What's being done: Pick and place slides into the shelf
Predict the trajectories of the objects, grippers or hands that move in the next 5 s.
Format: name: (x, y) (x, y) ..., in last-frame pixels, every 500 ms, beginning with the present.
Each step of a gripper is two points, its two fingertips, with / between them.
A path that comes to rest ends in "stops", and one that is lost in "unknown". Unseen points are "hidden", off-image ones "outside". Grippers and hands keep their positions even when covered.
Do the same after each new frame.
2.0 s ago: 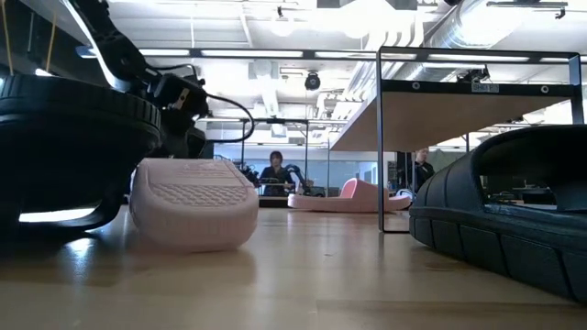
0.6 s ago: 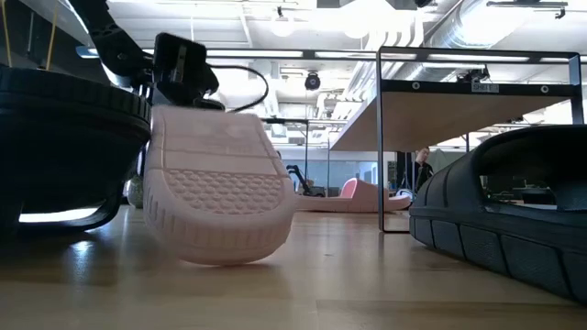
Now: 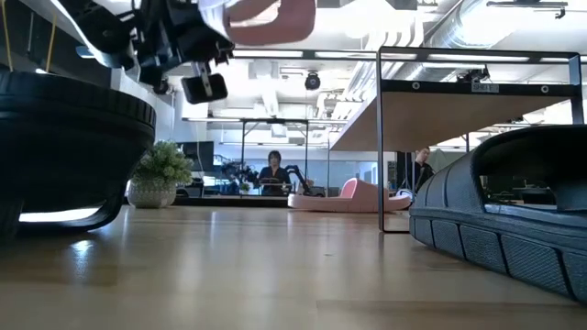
pink slide sandal: (260, 9) (270, 2) (282, 2) (295, 3) (306, 5) (308, 10) (310, 14) (312, 18) hidden hidden hidden
robot's left gripper: (226, 15)/(226, 15) outside outside outside outside outside outside outside outside outside outside
robot's right gripper: outside outside outside outside outside outside outside/(325, 9) outside outside outside outside

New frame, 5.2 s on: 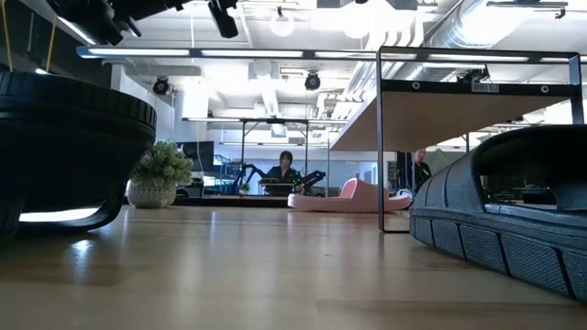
pink slide sandal: hidden hidden hidden hidden hidden hidden hidden (347, 2) (350, 2) (356, 2) (361, 2)
robot's left gripper: outside outside outside outside outside outside outside outside outside outside/(284, 1) (267, 12)/(269, 23)

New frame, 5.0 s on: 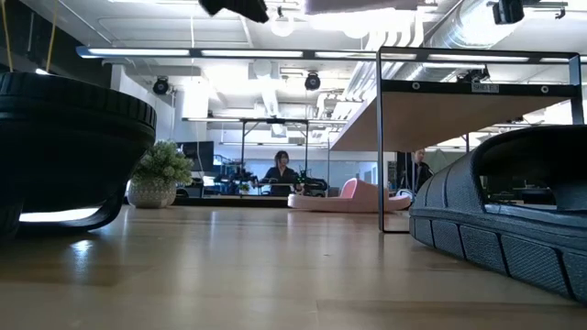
pink slide sandal: (361, 2) (362, 1) (363, 1) (363, 1) (362, 0) (360, 0) (358, 1) (356, 2) (319, 47) (273, 103) (279, 152)
robot's left gripper: (267, 12)/(269, 23) (264, 10)/outside outside (304, 6)/outside outside outside (309, 5)/outside (306, 6)/outside (247, 24)/(250, 19) (188, 67)/(192, 64) (227, 138)/(231, 134)
robot's right gripper: outside outside outside outside outside outside outside outside outside outside outside/(484, 5)

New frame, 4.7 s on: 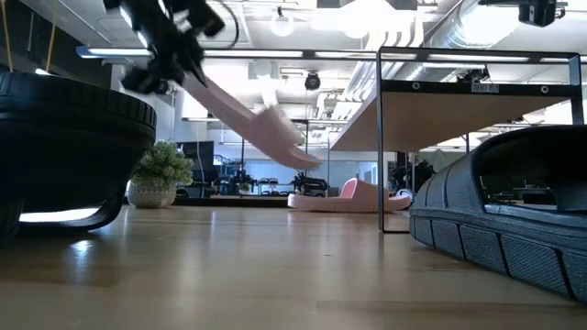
pink slide sandal: (255, 125) (295, 171) (341, 188) (365, 194) (365, 196) (361, 198) stops
robot's left gripper: (204, 98)/(208, 94) (246, 151)/(250, 146) (283, 172)/(287, 167) (311, 185)/(314, 181) (308, 195)/(315, 188) (301, 202)/(315, 188) (294, 206)/(312, 190) (275, 198)/(294, 184) (289, 165)/(303, 156) (277, 183)/(287, 180) (280, 207)/(283, 207)
robot's right gripper: outside/(480, 2) outside/(484, 5) outside/(486, 5) outside/(488, 5) outside/(490, 10) outside/(491, 14) outside/(497, 21) (494, 0)/(497, 23) (506, 10)/(505, 31) (531, 38)/(530, 45) (542, 39)/(542, 42)

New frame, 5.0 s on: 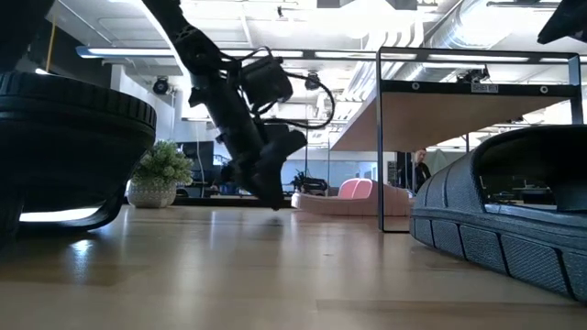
pink slide sandal: (360, 199) (360, 199) (362, 199) (368, 199) (373, 199) (376, 200) stops
pink slide sandal: (350, 197) (350, 197) (350, 197) (350, 197) (350, 197) (350, 197) (350, 197) (351, 197) (351, 197) (356, 197) (366, 197)
robot's left gripper: (280, 207)/(283, 207) (290, 199)/(291, 199) (286, 196)/(286, 196) (300, 198)/(300, 198) (301, 198)/(301, 198) (300, 187)/(300, 187) (274, 182)/(275, 182) (280, 192)/(280, 192) (290, 194)/(290, 194) (293, 194)/(293, 194) (309, 190)/(309, 190)
robot's right gripper: (542, 39)/(542, 42) (541, 40)/(540, 43) (539, 39)/(538, 42) (538, 38)/(538, 41) (533, 43)/(533, 45) (532, 45)/(532, 47) (528, 42)/(528, 44) (525, 44)/(526, 46) (521, 47)/(522, 49) (517, 50)/(518, 52) (517, 50)/(518, 52)

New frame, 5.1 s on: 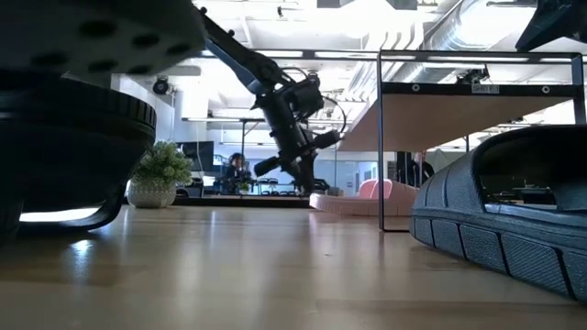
wooden shelf with black metal frame: (455, 136) (455, 136) (455, 136) (455, 136) (455, 136) (447, 136) (446, 136) (439, 137) stops
robot's left gripper: (311, 185)/(311, 185) (296, 180)/(296, 180) (287, 183)/(287, 183) (292, 184)/(292, 184) (305, 190)/(305, 190) (303, 190)/(303, 190) (307, 194)/(307, 194) (313, 191)/(313, 191) (301, 194)/(301, 194) (288, 161)/(288, 161) (283, 157)/(283, 157)
robot's right gripper: (517, 50)/(518, 52) (501, 63)/(502, 65) (460, 107)/(460, 107) (452, 137)/(452, 137) (444, 147)/(444, 147) (436, 145)/(436, 145) (435, 145)/(435, 145) (435, 145)/(435, 145) (435, 145)/(435, 145) (449, 144)/(449, 144) (439, 62)/(439, 62)

